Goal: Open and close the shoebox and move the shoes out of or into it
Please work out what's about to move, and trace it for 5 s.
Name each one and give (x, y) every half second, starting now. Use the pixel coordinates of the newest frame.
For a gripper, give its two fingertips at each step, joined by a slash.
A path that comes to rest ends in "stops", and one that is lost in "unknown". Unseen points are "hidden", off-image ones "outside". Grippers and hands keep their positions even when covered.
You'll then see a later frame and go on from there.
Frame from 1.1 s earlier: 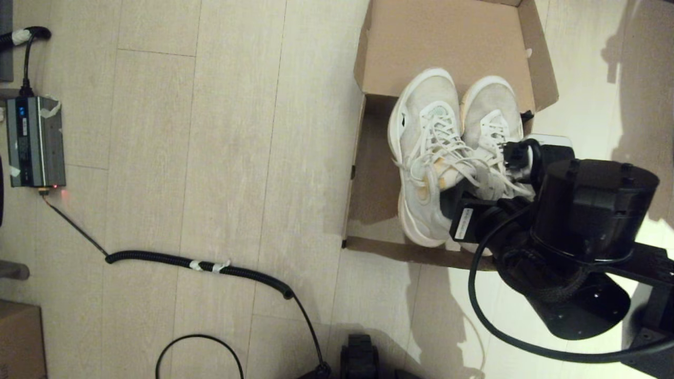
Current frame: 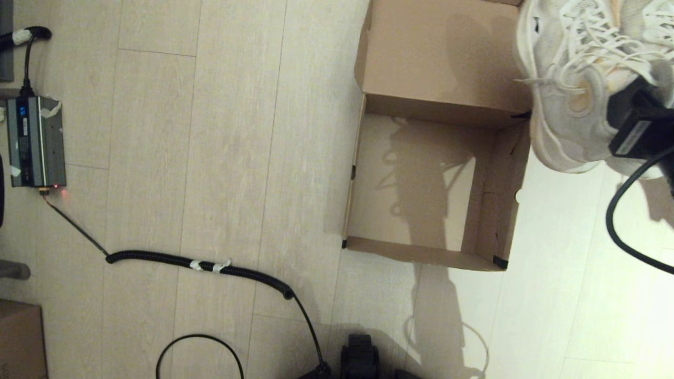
white sneaker with yellow tongue patch: (573, 65) (599, 138) (626, 211) (605, 253) (553, 252) (530, 252) (523, 272) (521, 277) stops
white sneaker: (655, 65) (661, 110) (666, 156) (653, 220) (602, 247) (572, 267) (568, 288) stops
robot's right gripper: (644, 92)/(663, 93) (655, 29)/outside outside outside (600, 256)/(614, 255) (566, 279)/(578, 279) (556, 308)/(572, 308) (540, 323)/(584, 324) (550, 281)/(552, 281) (553, 189)/(556, 189) (615, 137)/(618, 136)

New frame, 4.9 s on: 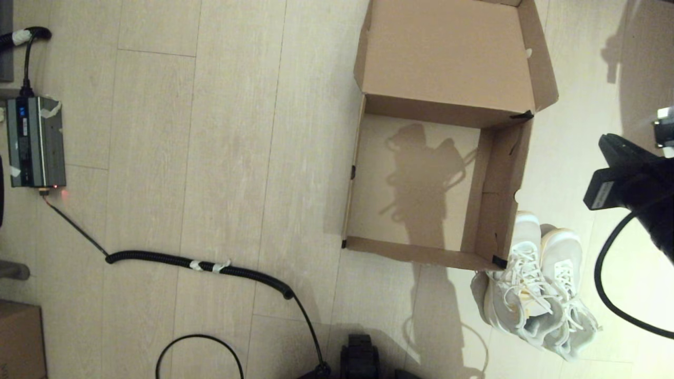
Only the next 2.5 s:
robot's right gripper: (600, 141)/(603, 140) outside outside outside stops

